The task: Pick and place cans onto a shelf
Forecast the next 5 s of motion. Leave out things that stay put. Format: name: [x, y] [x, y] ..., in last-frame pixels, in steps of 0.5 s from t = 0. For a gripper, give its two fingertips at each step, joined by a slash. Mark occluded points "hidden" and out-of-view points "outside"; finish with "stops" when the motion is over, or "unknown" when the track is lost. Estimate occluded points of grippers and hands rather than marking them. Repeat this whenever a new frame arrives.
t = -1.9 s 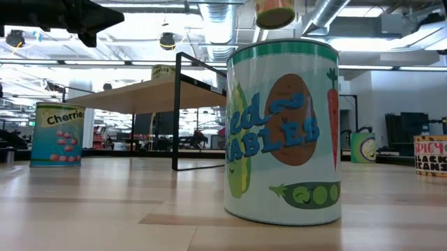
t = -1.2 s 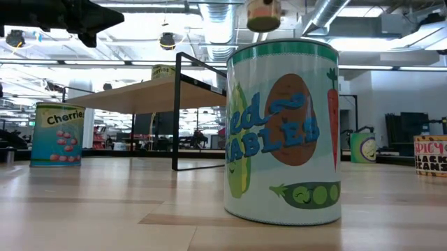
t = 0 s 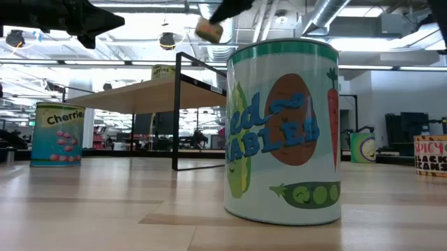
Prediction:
small orange can: [209, 31] [196, 57] [190, 73] hidden hidden hidden hidden hidden hidden hidden hidden
robot's right gripper: [212, 22]/[212, 22] [195, 51]/[195, 51] [186, 67]/[186, 67] [184, 80]/[184, 80] [180, 79]/[180, 80] [186, 79]/[185, 79] [254, 59]/[254, 59] [273, 83]/[273, 83] [272, 83]/[272, 83] [273, 65]/[273, 66] [310, 98]/[310, 98]

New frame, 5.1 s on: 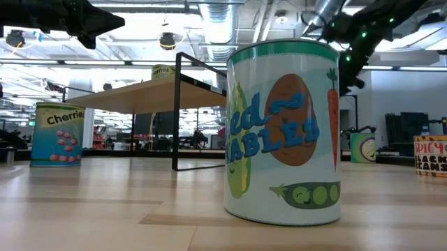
green and pink can: [363, 148] [363, 148] [363, 148] [355, 141] [342, 131] hidden [217, 67] [217, 73] stops
robot's right gripper: [320, 105]/[320, 105] [339, 126]/[344, 125] [347, 137]/[354, 134] [342, 134]/[343, 133] [310, 93]/[311, 93] [236, 36]/[236, 37] [217, 53]/[217, 53] [216, 59]/[216, 59] [212, 56]/[211, 58] [226, 39]/[226, 40] [247, 48]/[246, 48]

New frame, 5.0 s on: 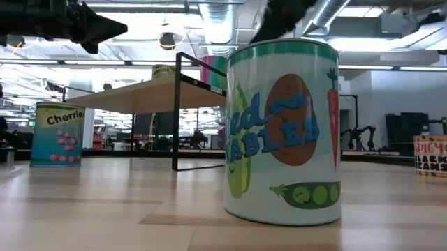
tall blue cherries can: [57, 135] [57, 135] [57, 135] [57, 135] [57, 135] [59, 135] [85, 92] [118, 38] [134, 68] [138, 72] [134, 73]
robot's left gripper: [127, 29]/[127, 29] [132, 50]/[132, 50] [92, 76]/[91, 75] [65, 99]/[63, 97] [70, 103]/[67, 102] [67, 109]/[65, 109] [62, 67]/[62, 67] [112, 9]/[112, 9] [136, 49]/[136, 49] [141, 53]/[141, 53] [138, 54]/[138, 54]
robot's right gripper: [247, 48]/[246, 48] [275, 77]/[275, 77] [285, 87]/[285, 87] stops

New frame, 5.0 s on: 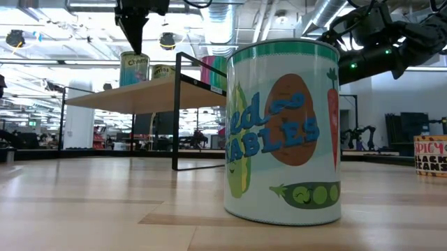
robot's left gripper: [138, 54]/[138, 54] [138, 54]/[138, 54] [138, 54]/[138, 54] [149, 27]/[149, 27] [161, 15]/[161, 15] [136, 2]/[136, 2] outside outside stops
robot's right gripper: [285, 87]/[285, 87] [285, 87]/[285, 87] [285, 87]/[285, 87] [284, 86]/[284, 86] [288, 54]/[288, 54] [290, 41]/[290, 41] [327, 46]/[327, 47] [381, 62]/[381, 64] [420, 68]/[423, 73] [433, 101]/[437, 98] [432, 128]/[441, 126]

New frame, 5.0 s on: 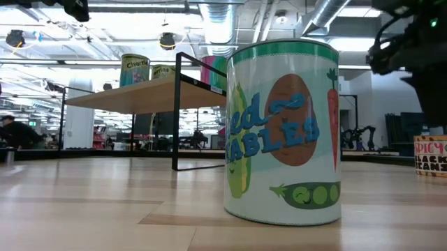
spicy black beans can: [434, 155] [434, 155] [413, 138] [319, 86] [172, 46] [134, 119] [115, 143] [121, 150] stops
robot's left gripper: outside outside outside outside outside outside outside outside outside [93, 9]/[92, 8] [86, 52]/[72, 48]
robot's right gripper: [432, 126]/[441, 123] [419, 147]/[427, 144] [413, 141]/[413, 141] [335, 54]/[336, 55] [166, 10]/[166, 11] [125, 100]/[125, 101] [118, 117]/[120, 118] [132, 20]/[134, 28] [194, 58]/[194, 58] [269, 35]/[269, 35] [272, 44]/[272, 45]

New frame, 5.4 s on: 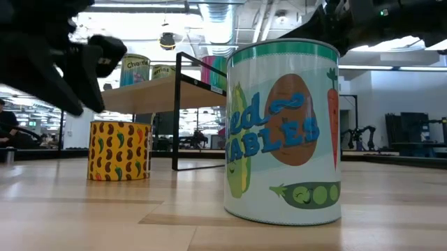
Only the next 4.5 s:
spicy black beans can: [119, 151] [118, 151] [103, 94] [114, 7] [105, 16] [101, 36] [104, 58] [108, 79] [110, 88] [110, 88]
robot's left gripper: [99, 108]/[81, 111] [105, 129]/[89, 135] [85, 83]/[84, 83] outside [110, 7]/[110, 7] [101, 32]/[101, 32] [103, 60]/[103, 60] [114, 80]/[114, 80] [120, 83]/[120, 83] [120, 83]/[121, 82]

